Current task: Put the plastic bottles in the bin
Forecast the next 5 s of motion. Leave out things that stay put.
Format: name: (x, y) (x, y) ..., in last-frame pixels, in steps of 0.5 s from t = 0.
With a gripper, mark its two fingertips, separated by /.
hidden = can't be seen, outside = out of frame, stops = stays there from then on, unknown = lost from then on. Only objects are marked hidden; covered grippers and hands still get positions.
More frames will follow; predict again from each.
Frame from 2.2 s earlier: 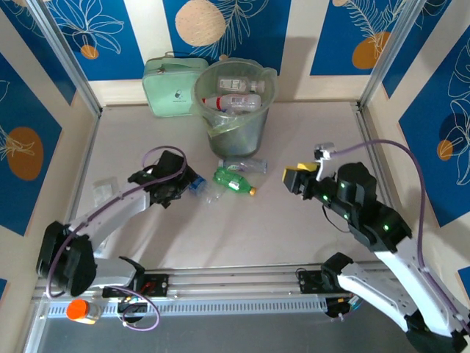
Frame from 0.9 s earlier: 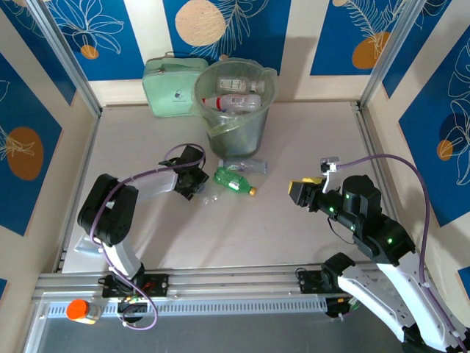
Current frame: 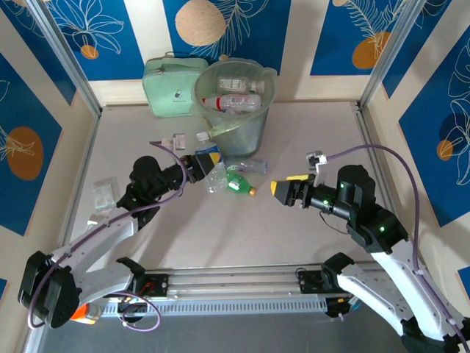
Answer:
clear bottle with blue label: (211, 164) (234, 174) (237, 174) (242, 168) (260, 104) (249, 88) (232, 88) (214, 88) (212, 88) (211, 83) (213, 89)
robot's left gripper: (213, 156)/(218, 156) (240, 164)/(240, 168) (245, 165)/(243, 169) (236, 158)/(238, 167) (176, 144)/(203, 157) (174, 155)/(201, 168) (173, 154)/(201, 167) (171, 154)/(199, 167) (162, 152)/(192, 162) stops
robot's right gripper: (273, 182)/(288, 178) (245, 182)/(256, 175) (233, 186)/(239, 179) (236, 185)/(241, 180) (260, 111)/(270, 109) (247, 73)/(257, 72) (223, 97)/(237, 92) (221, 101)/(236, 96) (216, 86)/(229, 84) (209, 95)/(222, 93) (227, 75)/(246, 70)

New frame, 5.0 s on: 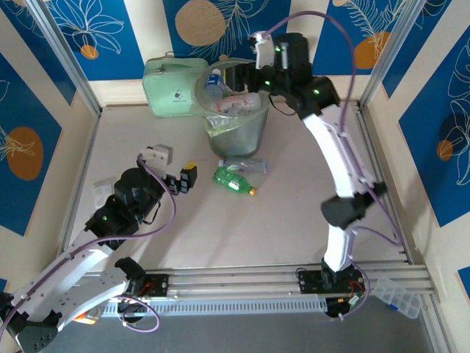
green bottle with yellow cap: (234, 182) (234, 182) (234, 182) (234, 182) (234, 182) (233, 183) (229, 188) (239, 183) (237, 184) (238, 184) (245, 172)
robot's left gripper: (162, 153)/(191, 162) (181, 176)/(202, 167) (202, 200)/(218, 182) (222, 189)/(234, 173) (225, 185)/(234, 173) (224, 184)/(232, 174) (217, 186)/(227, 180) (234, 174)/(239, 176) (234, 175)/(236, 179) (234, 175)/(236, 181) (202, 157)/(217, 167)
robot's right gripper: (227, 74)/(245, 70) (269, 155)/(285, 152) (294, 178)/(310, 175) (296, 186)/(312, 183) (297, 189)/(312, 186) (296, 189)/(311, 186) (288, 191)/(302, 188) (258, 193)/(273, 189) (241, 190)/(249, 186) (240, 190)/(243, 187) (248, 180)/(253, 178)

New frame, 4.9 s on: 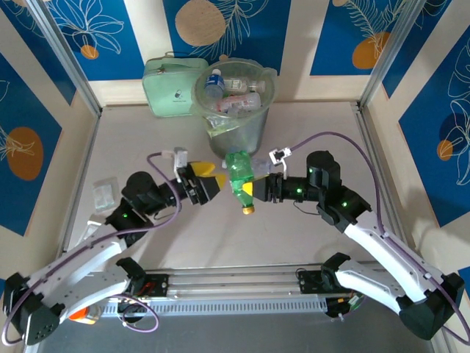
green bottle with yellow cap: (242, 181) (250, 127) (245, 63) (235, 76) (228, 85) stops
robot's left gripper: (214, 166)/(225, 175) (168, 149)/(197, 158) (162, 154)/(192, 164) (163, 155)/(193, 165) (162, 155)/(191, 164) (160, 154)/(190, 163) (158, 153)/(188, 162) (158, 153)/(189, 162) (157, 153)/(187, 162) (154, 159)/(183, 166) (167, 172)/(193, 184)
robot's right gripper: (245, 185)/(249, 183) (256, 130)/(263, 129) (244, 70)/(252, 71) (233, 78)/(242, 81) (225, 87)/(233, 92) (222, 87)/(235, 94) (233, 70)/(248, 76) (227, 86)/(236, 89) (232, 83)/(244, 86) (269, 95)/(281, 99) (278, 144)/(285, 150)

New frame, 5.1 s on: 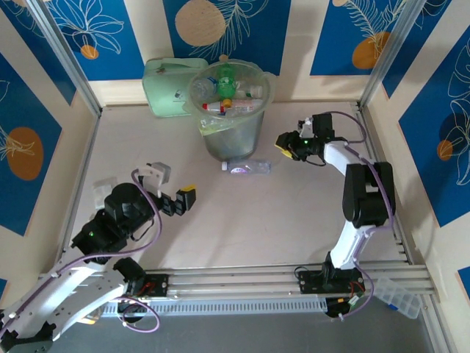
clear bottle with purple label: (247, 167) (247, 167) (242, 174) (236, 175) (232, 181) (237, 205) (244, 212) (243, 210) (248, 155) (250, 76) (250, 80)
robot's left gripper: (168, 173)/(194, 185) (171, 173)/(196, 187) (172, 174)/(196, 188) (172, 174)/(196, 189) (171, 174)/(195, 188) (168, 180)/(192, 186) (179, 222)/(197, 222) (180, 226)/(198, 226) (185, 184)/(203, 192) (197, 141)/(221, 150) (186, 144)/(212, 152)
robot's right gripper: (276, 144)/(282, 150) (264, 149)/(268, 152) (250, 171)/(255, 174) (233, 184)/(248, 181) (238, 194)/(248, 189) (248, 227)/(260, 219) (240, 218)/(254, 210) (243, 215)/(251, 209) (246, 169)/(254, 166) (246, 81)/(254, 84) (242, 87)/(250, 93)

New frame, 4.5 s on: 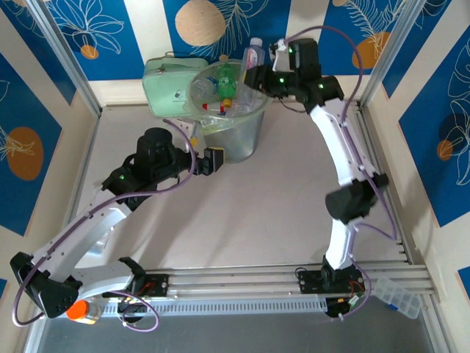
clear bottle with purple label: (250, 76) (250, 80) (250, 85) (250, 89) stops
robot's left gripper: (197, 141)/(221, 150) (186, 144)/(212, 152) (183, 142)/(210, 149) (181, 141)/(207, 148) (179, 140)/(206, 147) (178, 140)/(205, 146) (167, 136)/(195, 145) (153, 157)/(183, 164) (135, 176)/(163, 178) (139, 178)/(165, 180) (139, 166)/(165, 168)
robot's right gripper: (246, 80)/(254, 83) (242, 87)/(250, 93) (236, 88)/(250, 94) (250, 73)/(266, 80) (249, 80)/(261, 84) (246, 86)/(256, 87) (244, 68)/(274, 64) (265, 166)/(289, 150) (298, 164)/(325, 161) (303, 167)/(328, 167) (298, 159)/(322, 159)

